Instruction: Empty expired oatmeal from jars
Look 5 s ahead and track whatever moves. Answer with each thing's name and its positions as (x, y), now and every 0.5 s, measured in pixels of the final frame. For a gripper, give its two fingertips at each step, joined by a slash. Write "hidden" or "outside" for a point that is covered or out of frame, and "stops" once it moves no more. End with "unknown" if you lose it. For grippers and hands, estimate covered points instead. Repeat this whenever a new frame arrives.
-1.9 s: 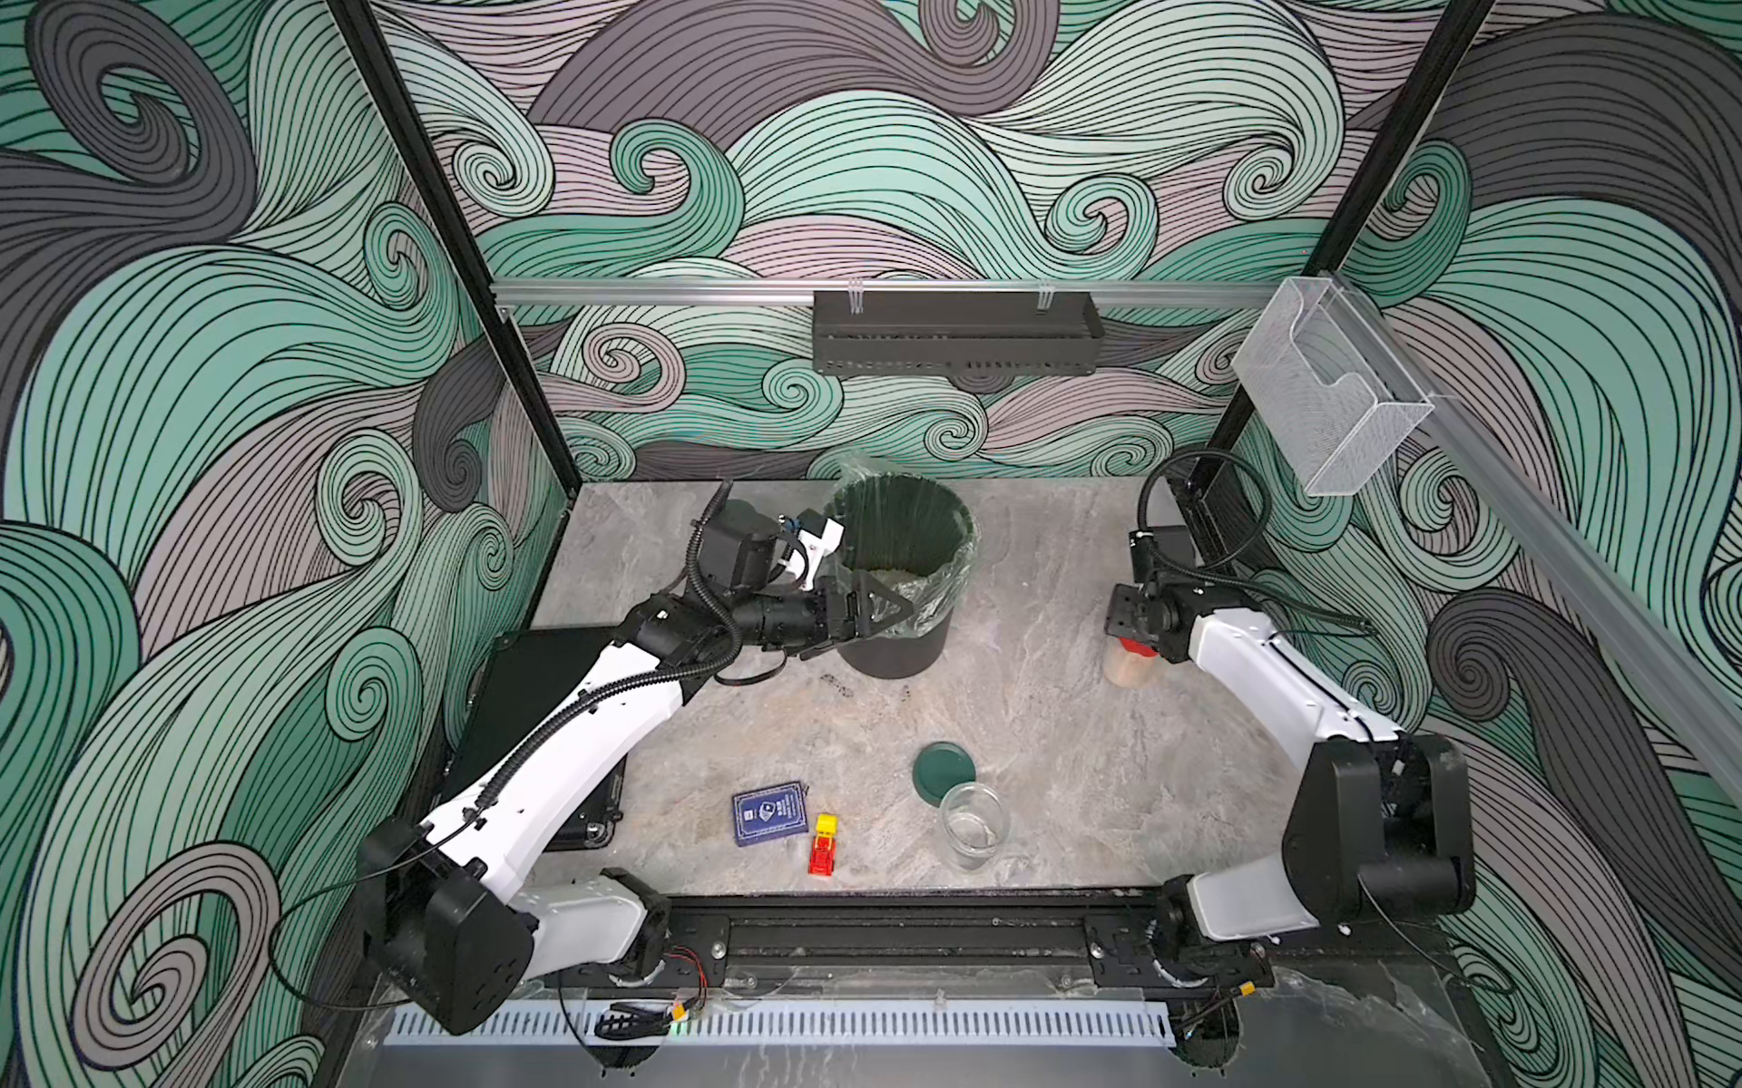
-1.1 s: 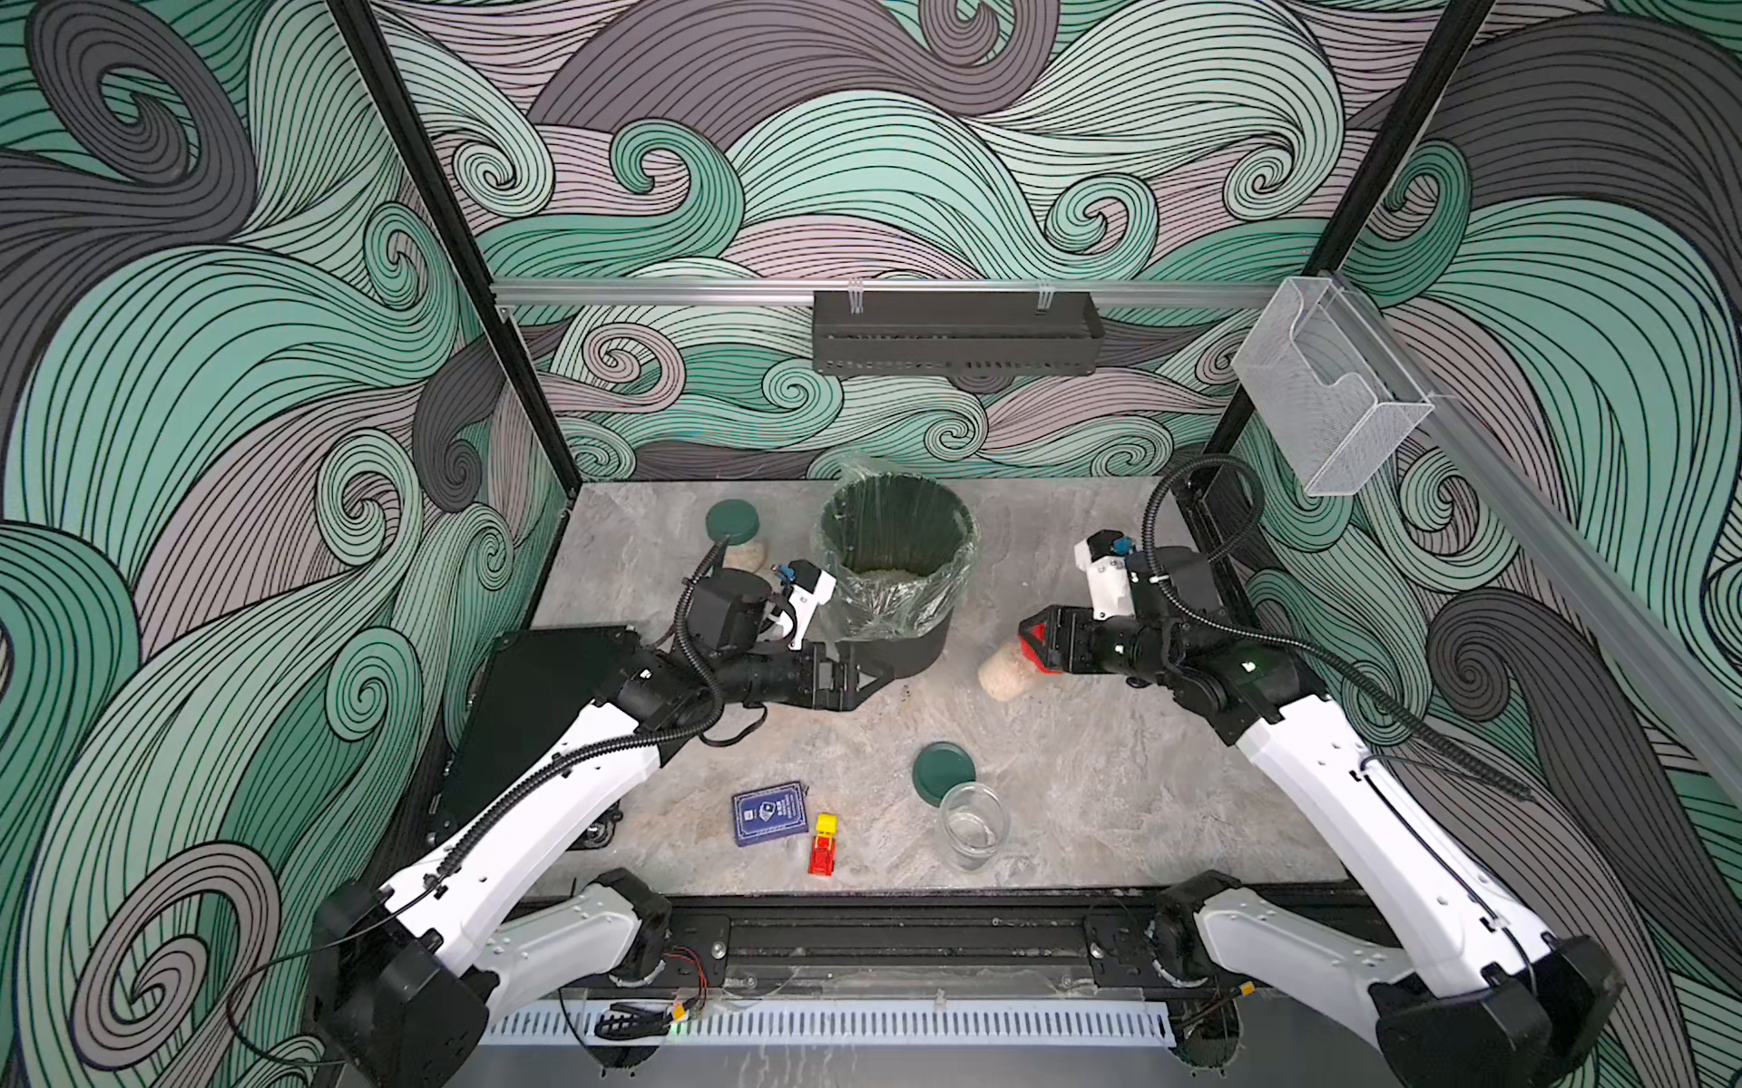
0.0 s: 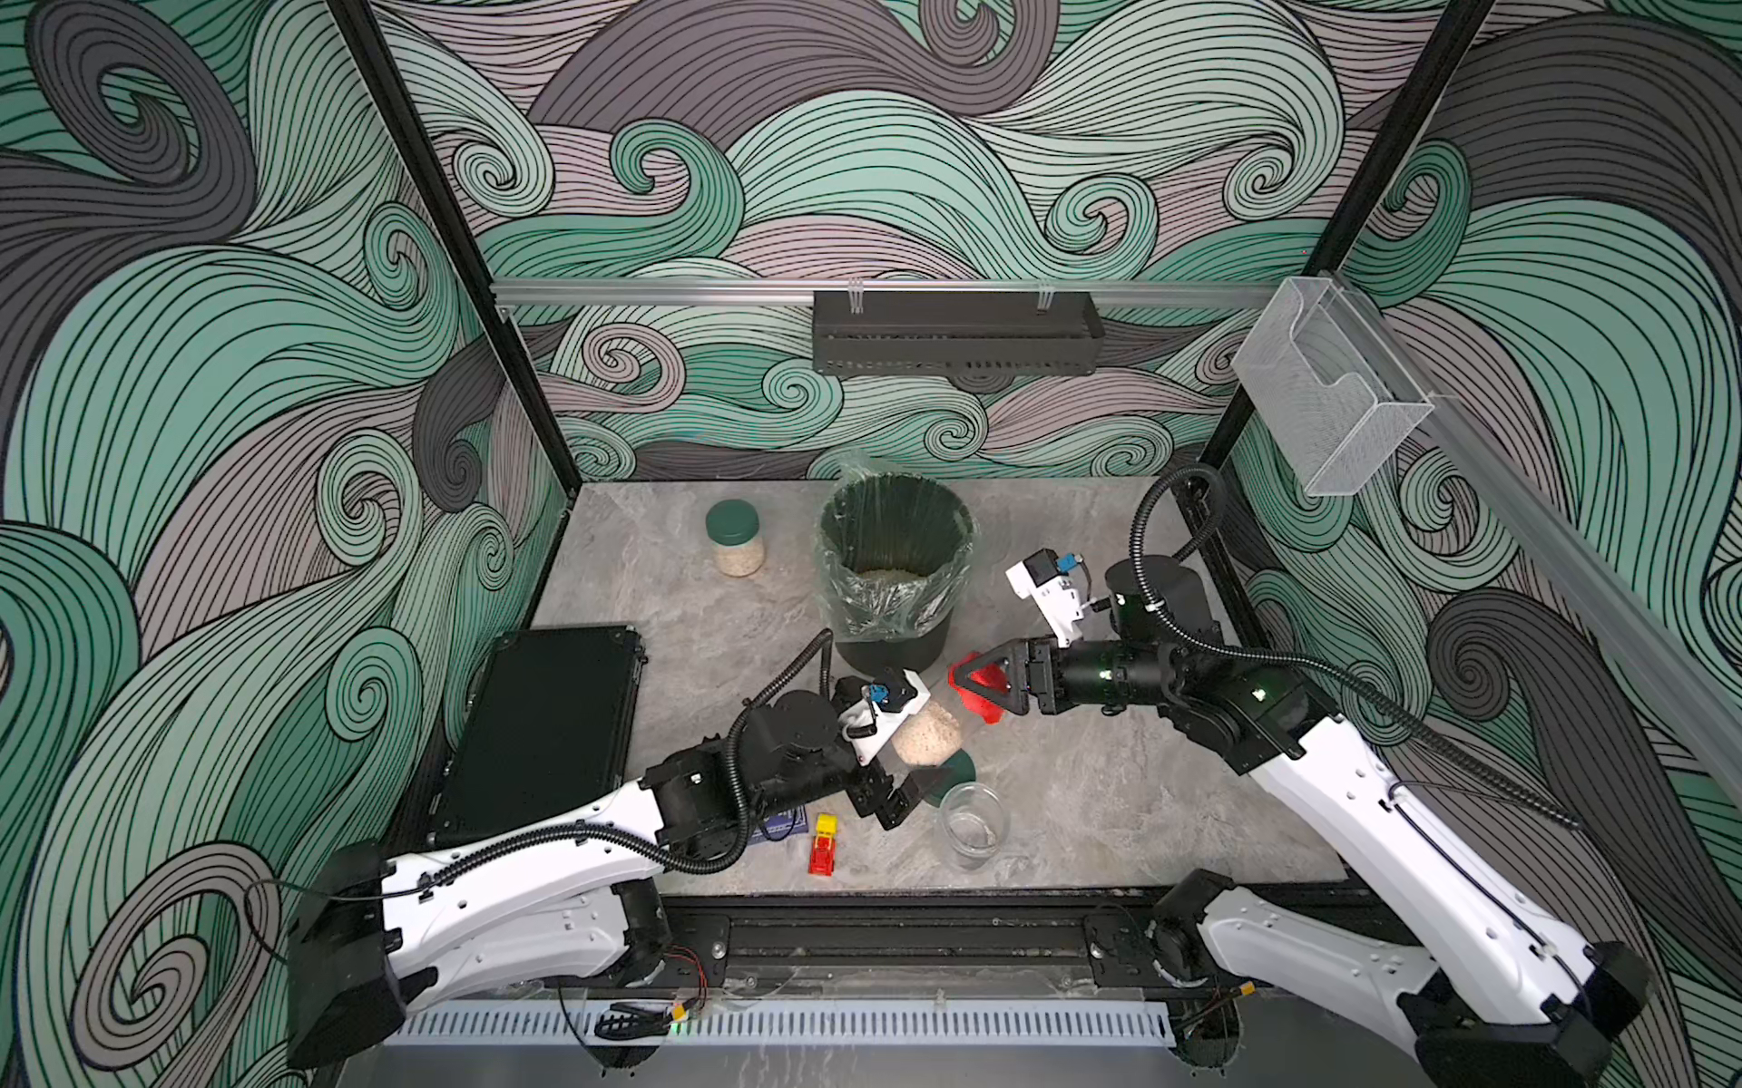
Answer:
clear jar with oatmeal: (945, 718) (934, 717) (924, 716) (917, 715) stops
red jar lid: (977, 688) (966, 687) (954, 686) (947, 685) (944, 686) stops
robot's right gripper: (956, 675)/(983, 670) (938, 679)/(966, 673) (930, 683)/(971, 671) (937, 691)/(974, 679) (934, 694)/(954, 671) (927, 720)/(927, 645) (955, 657)/(993, 626) (945, 697)/(986, 669) (923, 698)/(952, 677) (927, 713)/(936, 668) (946, 753)/(925, 661)

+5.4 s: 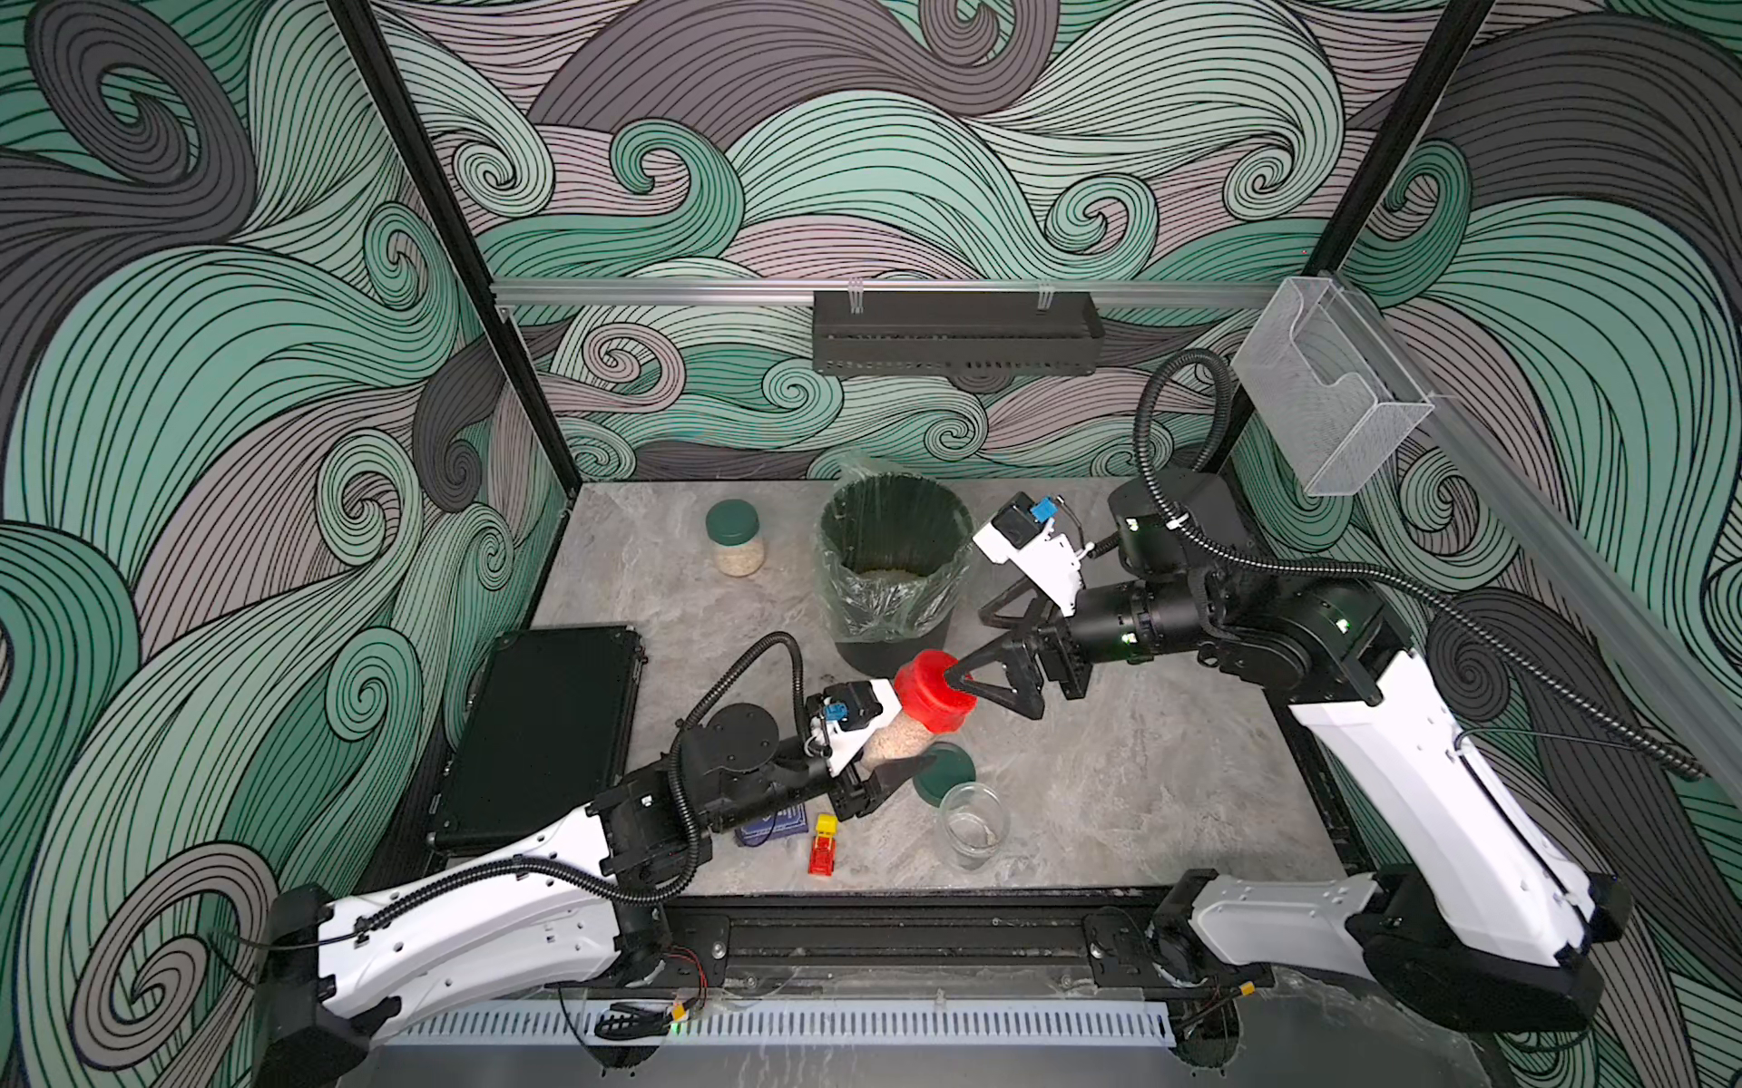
robot's right gripper: (946, 678)/(978, 621) (941, 710)/(985, 670) (917, 707)/(950, 676) (932, 733)/(942, 684) (956, 761)/(936, 693) (950, 777)/(925, 667) (953, 655)/(992, 596) (913, 698)/(958, 654) (915, 701)/(948, 668) (915, 708)/(943, 673) (936, 751)/(916, 681)

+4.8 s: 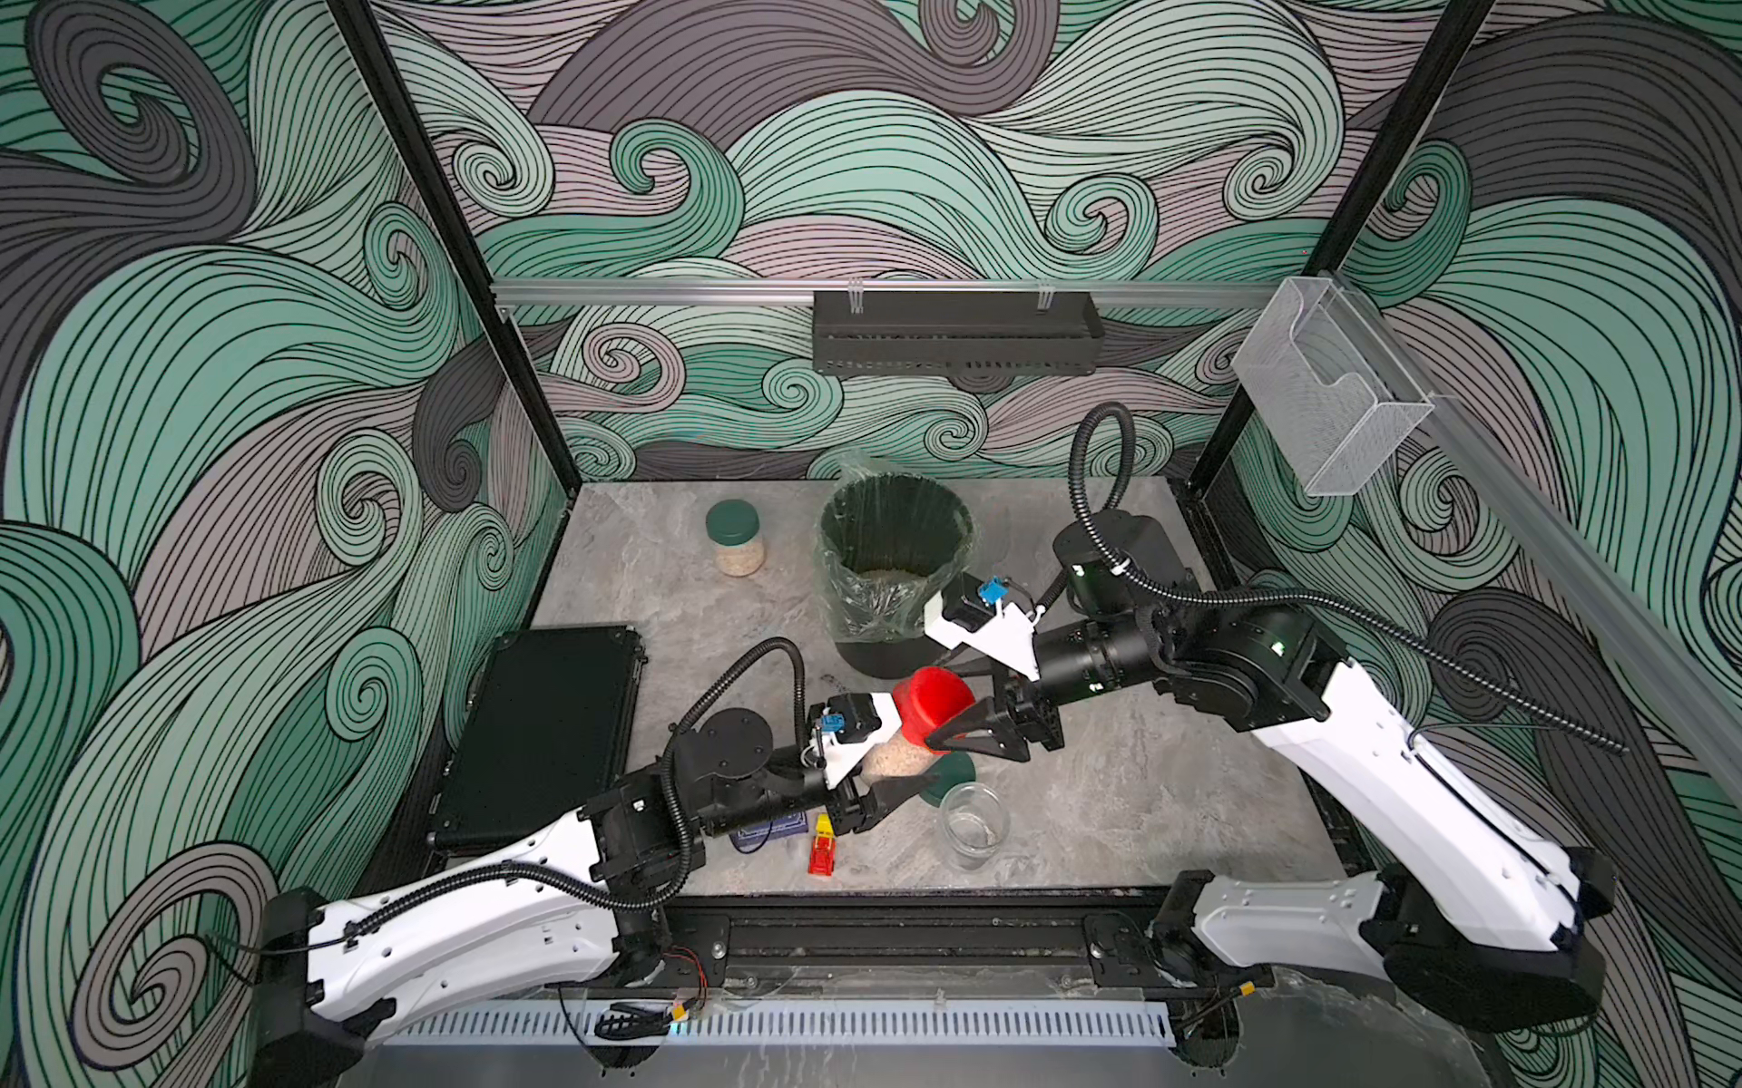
clear jar with oatmeal: (909, 732) (909, 722) (911, 714) (915, 713) (915, 715) (915, 717) (915, 720) (914, 714) (912, 704) (902, 696) (894, 692)
red jar lid: (934, 702) (934, 692) (935, 685) (939, 683) (939, 685) (940, 687) (941, 690) (957, 667) (977, 634) (1024, 689) (1056, 750)
robot's left gripper: (909, 709)/(935, 769) (916, 708)/(942, 769) (909, 693)/(939, 749) (910, 690)/(940, 745) (909, 692)/(939, 748) (909, 694)/(939, 749) (909, 693)/(939, 748) (924, 692)/(951, 753) (908, 694)/(937, 749) (885, 686)/(919, 738) (881, 685)/(915, 736)
robot's right gripper: (926, 743)/(925, 681) (949, 742)/(923, 674) (948, 709)/(937, 612) (952, 672)/(996, 619) (923, 688)/(964, 638) (918, 705)/(954, 655) (927, 702)/(942, 663) (967, 722)/(946, 656) (982, 680)/(965, 605) (1018, 676)/(1059, 663) (1037, 751)/(1082, 758)

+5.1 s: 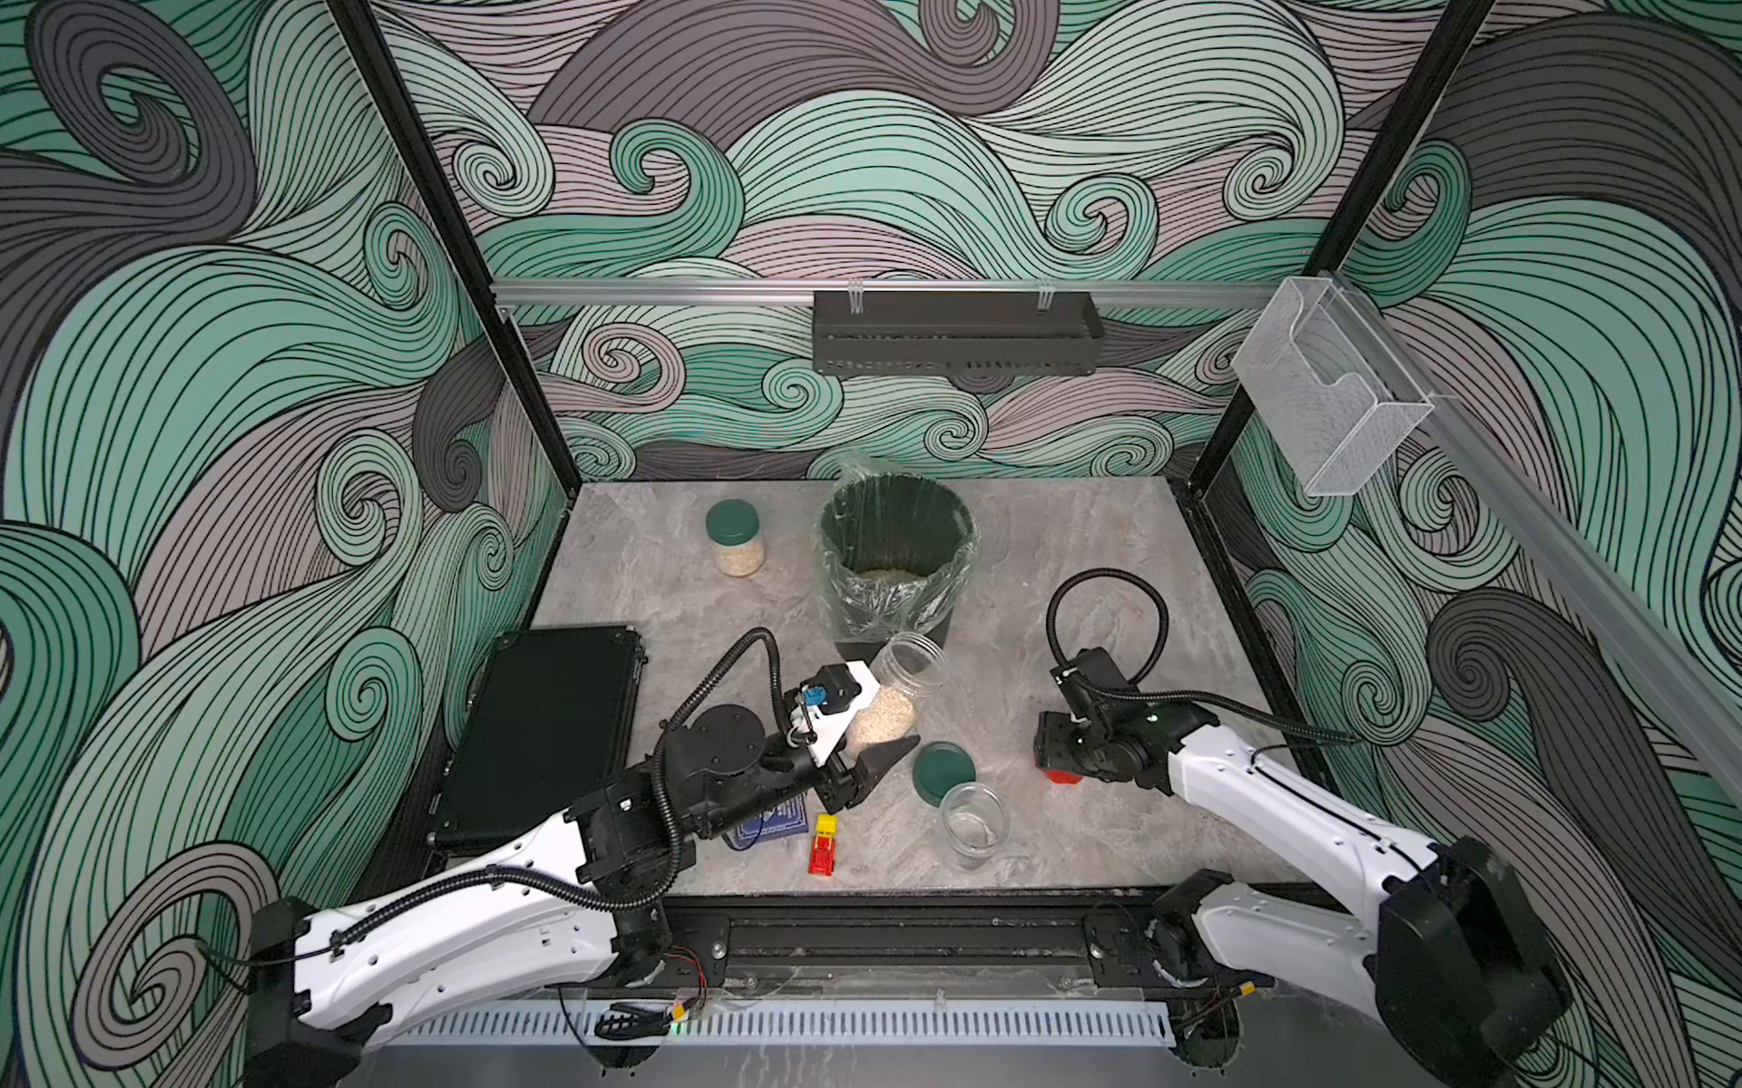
clear jar with oatmeal: (893, 691) (898, 691) (906, 691) (929, 657) (940, 654) (937, 653) (930, 638) (916, 598) (911, 595) (908, 592) (904, 583)
robot's left gripper: (880, 685)/(915, 735) (880, 685)/(915, 735) (889, 687)/(925, 735) (915, 662)/(950, 706) (928, 660)/(958, 704) (930, 666)/(958, 711) (910, 640)/(955, 710) (888, 610)/(943, 679) (888, 592)/(936, 650) (892, 589)/(933, 637) (884, 579)/(932, 634)
robot's right gripper: (1038, 745)/(1085, 753) (1026, 734)/(1094, 747) (1036, 687)/(1103, 686) (1017, 689)/(1058, 656) (977, 692)/(997, 647) (917, 648)/(941, 619) (919, 624)/(938, 611) (909, 562)/(923, 568) (908, 561)/(919, 570) stops

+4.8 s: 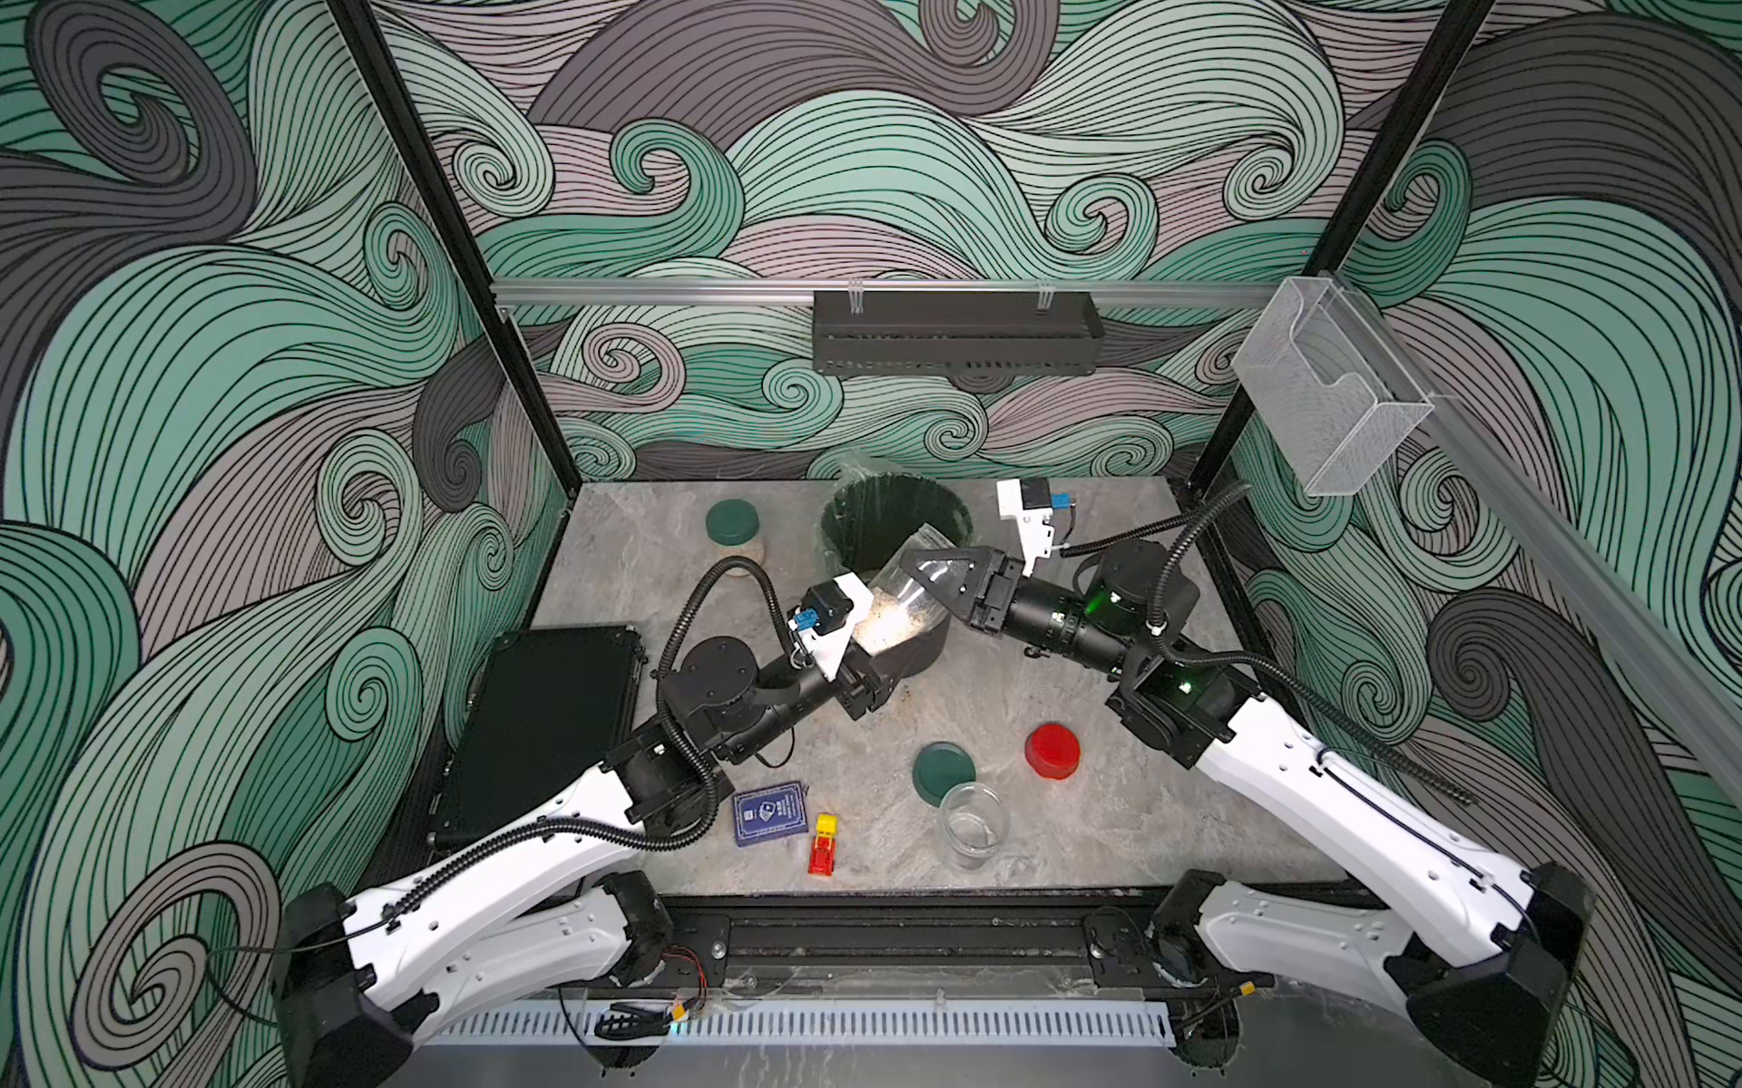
clear jar with oatmeal: (906, 590) (901, 571) (901, 566) (898, 566) (896, 566) (896, 566) (896, 566) (897, 563) (905, 557) stops
robot's left gripper: (890, 587)/(931, 634) (878, 564)/(931, 620) (875, 556)/(927, 612) (868, 551)/(928, 617) (865, 550)/(924, 616) (864, 553)/(917, 609) (865, 554)/(911, 603) (865, 553)/(912, 601) (874, 539)/(921, 583) stops
robot's right gripper: (901, 559)/(911, 570) (904, 531)/(906, 552) (907, 524)/(907, 546) (900, 524)/(902, 546) (896, 524)/(898, 547) (896, 524)/(898, 548) (897, 523)/(898, 547) (898, 522)/(900, 546) (904, 504)/(905, 540) (915, 511)/(917, 555) (916, 532)/(922, 574)

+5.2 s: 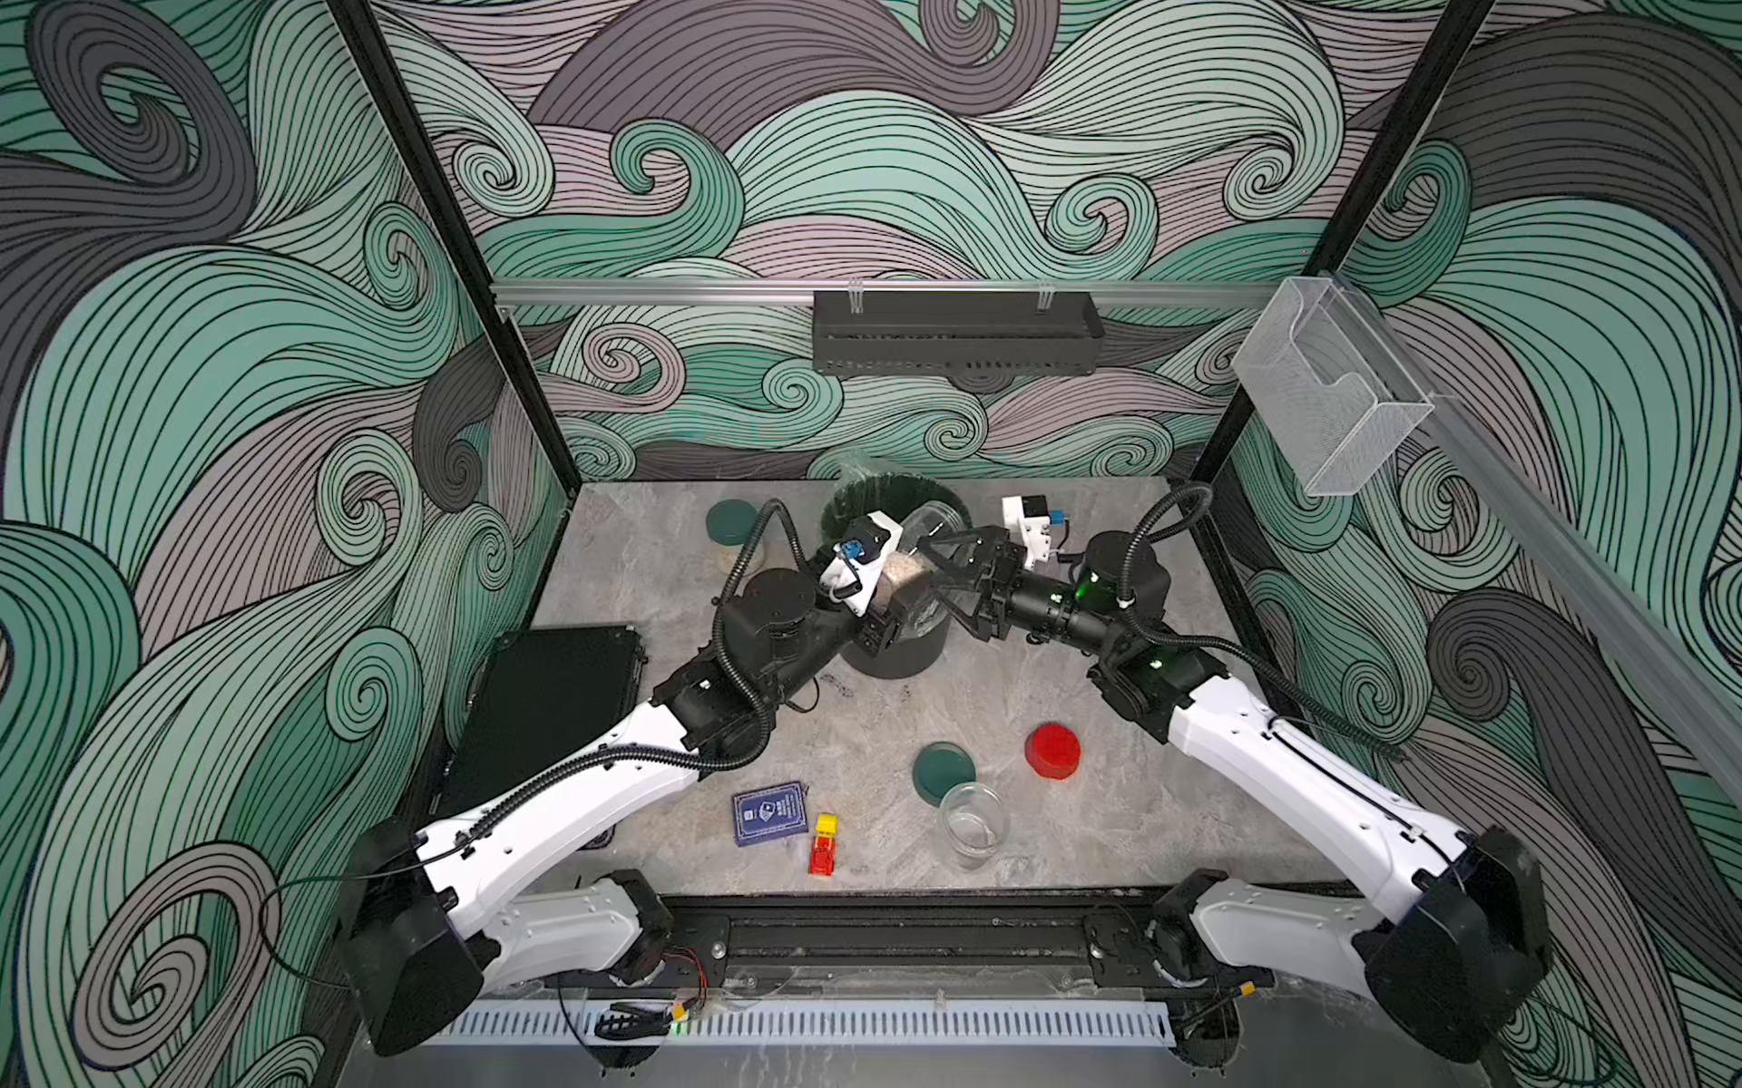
clear jar with oatmeal: (915, 552) (901, 539) (887, 520) (881, 514) (876, 511) (876, 507) (876, 497) (882, 490) (887, 495) stops
robot's left gripper: (880, 538)/(925, 572) (865, 528)/(913, 556) (858, 499)/(909, 523) (854, 506)/(904, 526) (853, 491)/(904, 508) (851, 484)/(902, 500) (853, 478)/(901, 491) (865, 476)/(912, 488) stops
robot's right gripper: (919, 542)/(927, 584) (951, 556)/(962, 588) (982, 555)/(998, 581) (984, 556)/(1001, 582) (991, 556)/(1010, 576) (972, 553)/(1017, 526) (969, 545)/(1021, 508) (969, 544)/(1022, 508) (946, 566)/(990, 498) (911, 530)/(944, 457) (882, 523)/(910, 458)

